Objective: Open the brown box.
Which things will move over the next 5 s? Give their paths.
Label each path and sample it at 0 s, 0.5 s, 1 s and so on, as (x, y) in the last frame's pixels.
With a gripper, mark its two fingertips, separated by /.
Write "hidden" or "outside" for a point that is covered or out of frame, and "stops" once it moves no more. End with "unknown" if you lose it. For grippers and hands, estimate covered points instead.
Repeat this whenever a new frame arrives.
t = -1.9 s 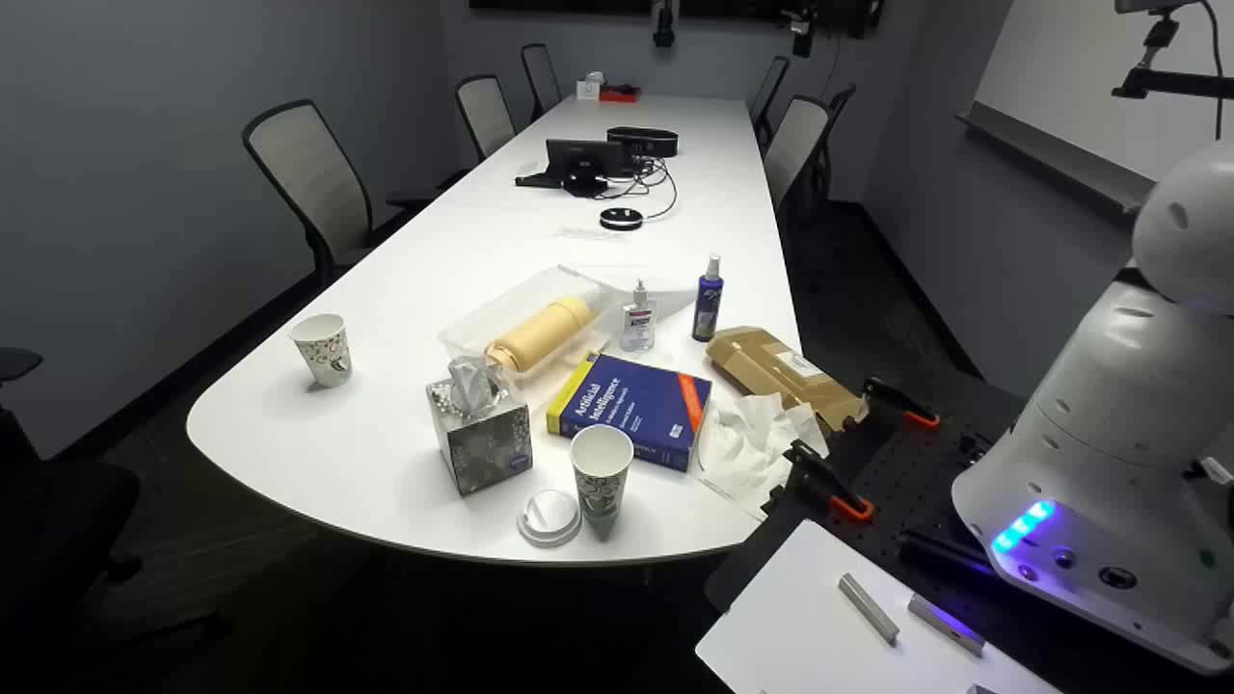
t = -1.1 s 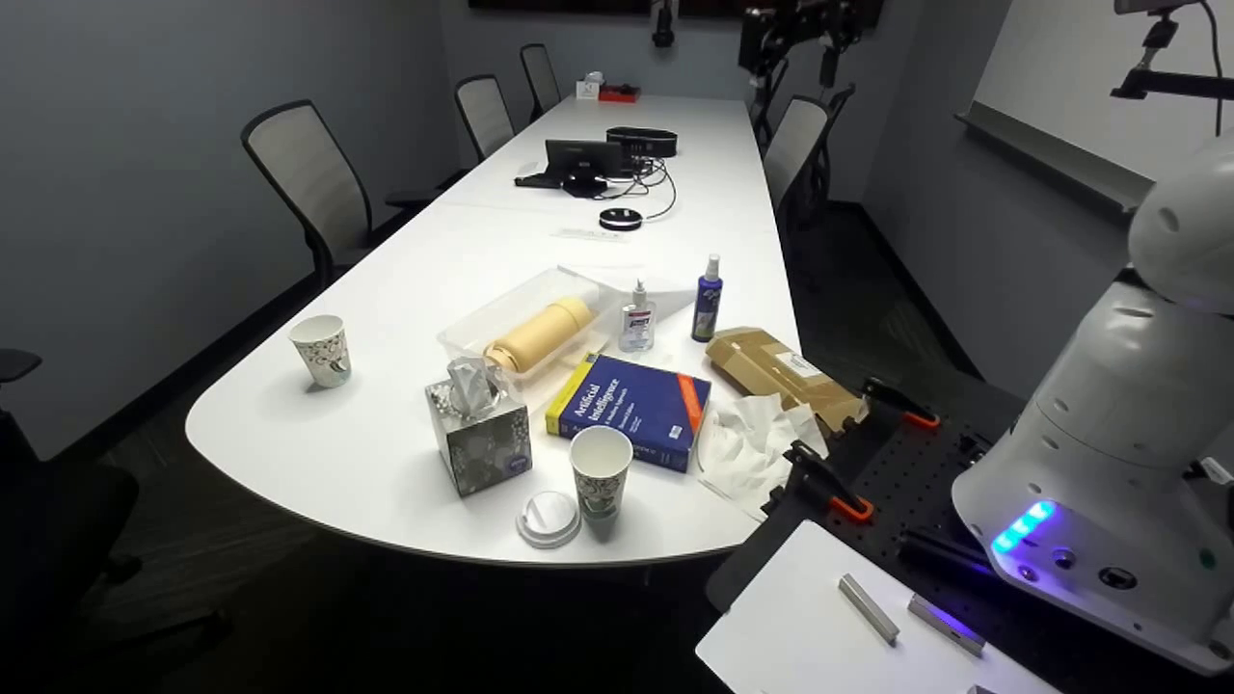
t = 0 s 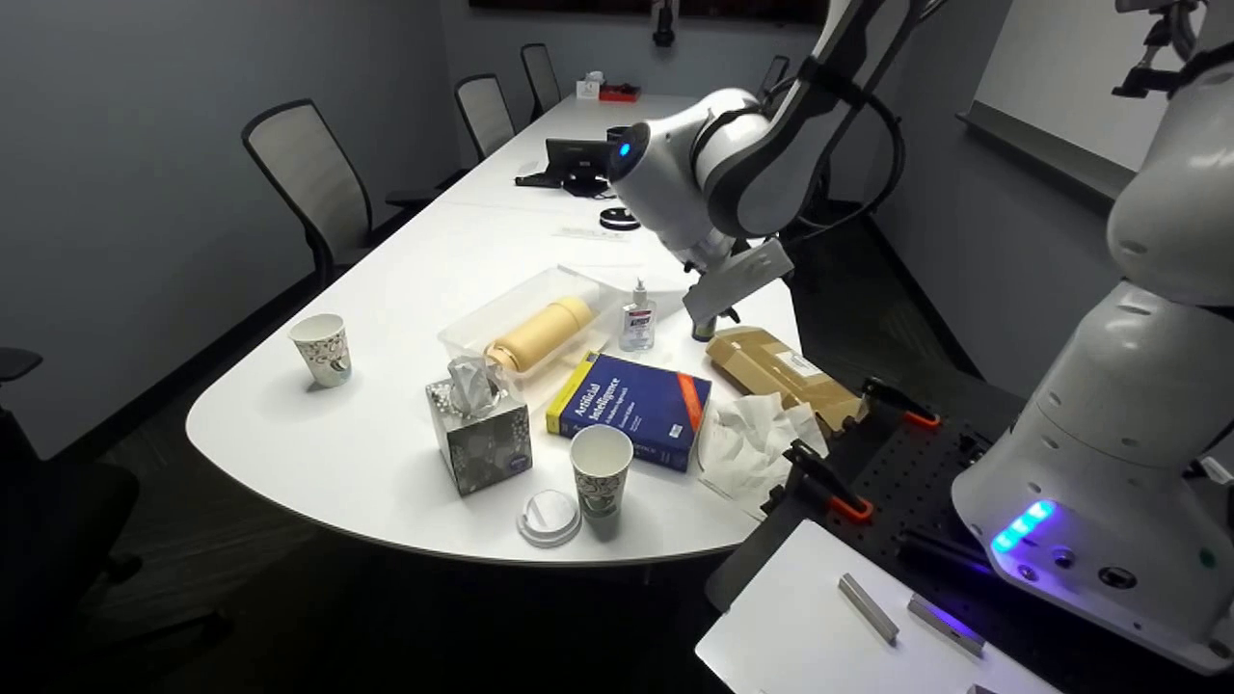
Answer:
gripper: (787, 287)/(738, 317) (745, 334)/(707, 364) (735, 341)/(701, 370) (756, 343)/(722, 371) (763, 348)/(730, 375) (767, 345)/(734, 372) (765, 340)/(731, 367) (758, 340)/(737, 357) (748, 348)/(745, 350) (731, 336)/(731, 337) (721, 321)/(720, 321)

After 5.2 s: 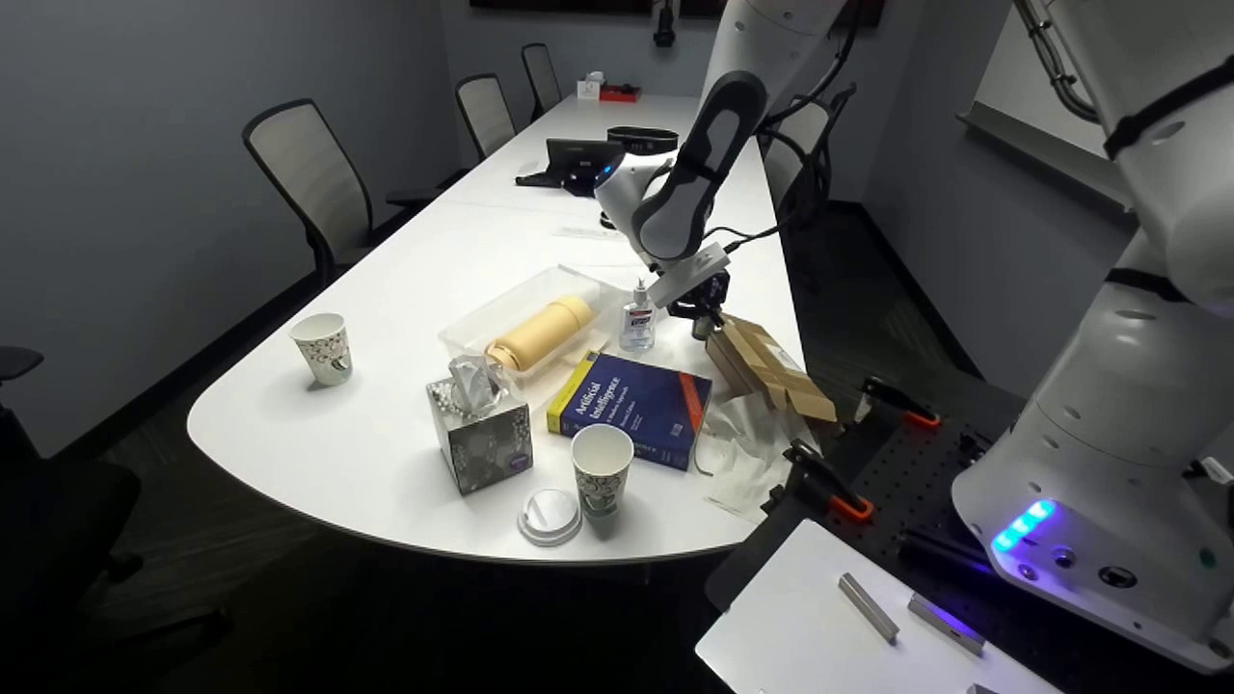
brown cardboard box: (769, 372) (771, 372) (764, 370) (759, 366) (757, 361) (757, 356) (759, 356) (762, 354) (764, 348) (765, 346) (764, 366)
gripper: (720, 324)/(719, 324) (724, 322)/(723, 323) (728, 305)/(727, 306) (734, 295)/(733, 295) (744, 293)/(743, 293) (755, 270)/(753, 270) (767, 267)/(766, 267) (773, 275)/(772, 275) (780, 268)/(779, 268) (785, 263)/(784, 263) (797, 264)/(782, 262)

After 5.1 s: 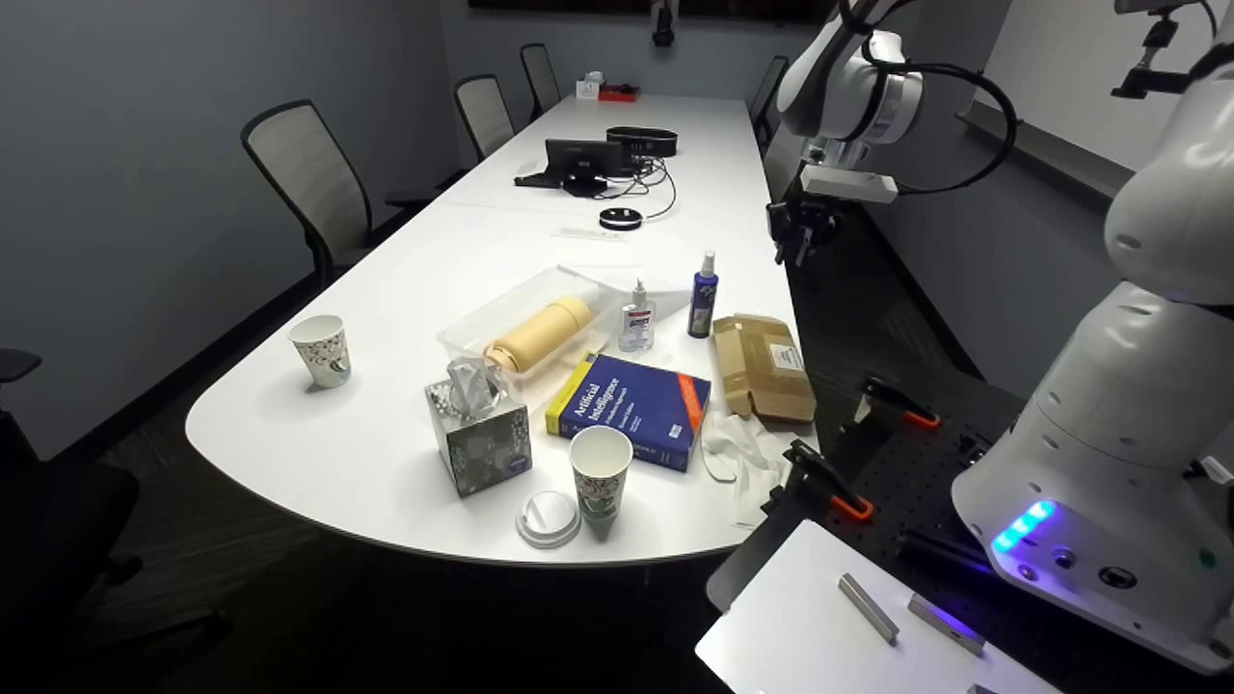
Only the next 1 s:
gripper: (800, 264)/(782, 262) (810, 251)/(765, 252) (797, 228)/(746, 238)

